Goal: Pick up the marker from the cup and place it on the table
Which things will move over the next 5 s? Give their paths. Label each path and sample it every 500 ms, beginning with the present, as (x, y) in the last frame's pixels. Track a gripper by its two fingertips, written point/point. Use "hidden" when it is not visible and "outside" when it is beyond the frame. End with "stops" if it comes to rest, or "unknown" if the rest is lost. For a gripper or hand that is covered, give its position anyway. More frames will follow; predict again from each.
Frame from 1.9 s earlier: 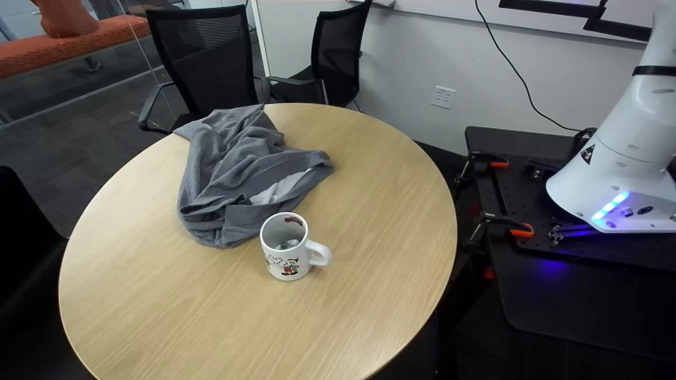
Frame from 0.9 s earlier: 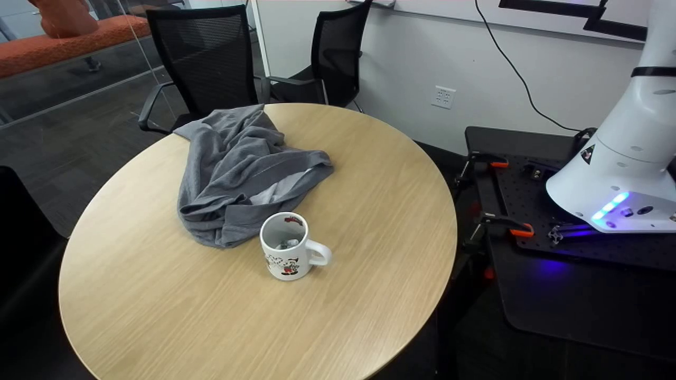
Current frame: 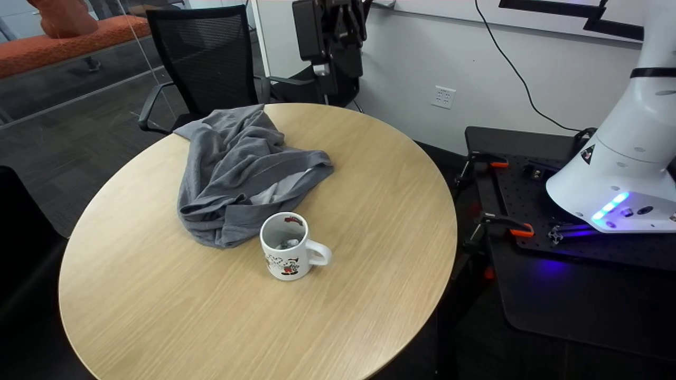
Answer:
gripper: (352, 77)/(329, 92) (351, 118)/(331, 142) (348, 119)/(328, 143) (341, 136)/(316, 161) (335, 166)/(303, 194) (330, 185)/(295, 213) (324, 203)/(295, 224) (310, 209)/(282, 228) (304, 218)/(283, 233) (301, 222)/(283, 235) (294, 227)/(276, 240)

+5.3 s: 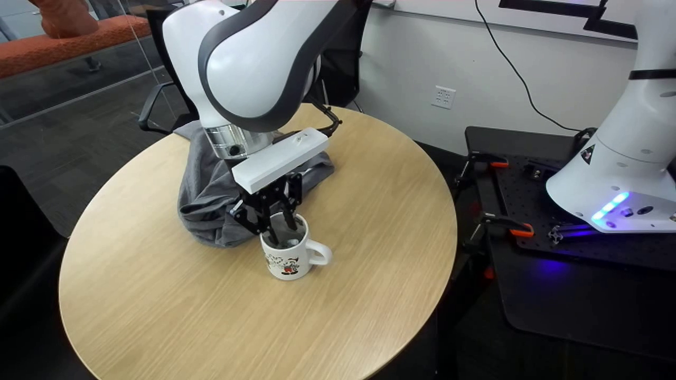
green-capped marker: (286, 248) (286, 248) (286, 248) (284, 246) (278, 241) (277, 229) (292, 209) (319, 193) (344, 190) (350, 195) (345, 201)
gripper: (291, 229)/(275, 242) (292, 233)/(276, 246) (293, 238)/(279, 250) (287, 242)/(282, 246) (280, 237)/(274, 241) (277, 225)/(271, 229) (292, 206)/(285, 210) (327, 189)/(321, 192) (352, 186)/(346, 189) (360, 196)/(355, 199) (356, 206)/(351, 208)

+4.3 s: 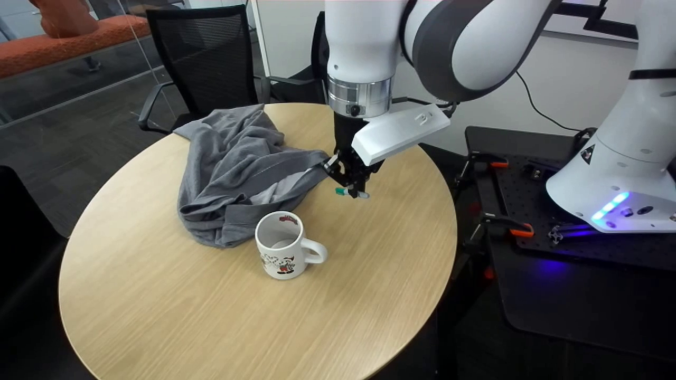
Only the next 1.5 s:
green-capped marker: (352, 193) (347, 199) (342, 205) (338, 216)
gripper: (357, 191)/(352, 194) (360, 205)/(355, 207) (349, 207)/(340, 212) (350, 201)/(323, 218)

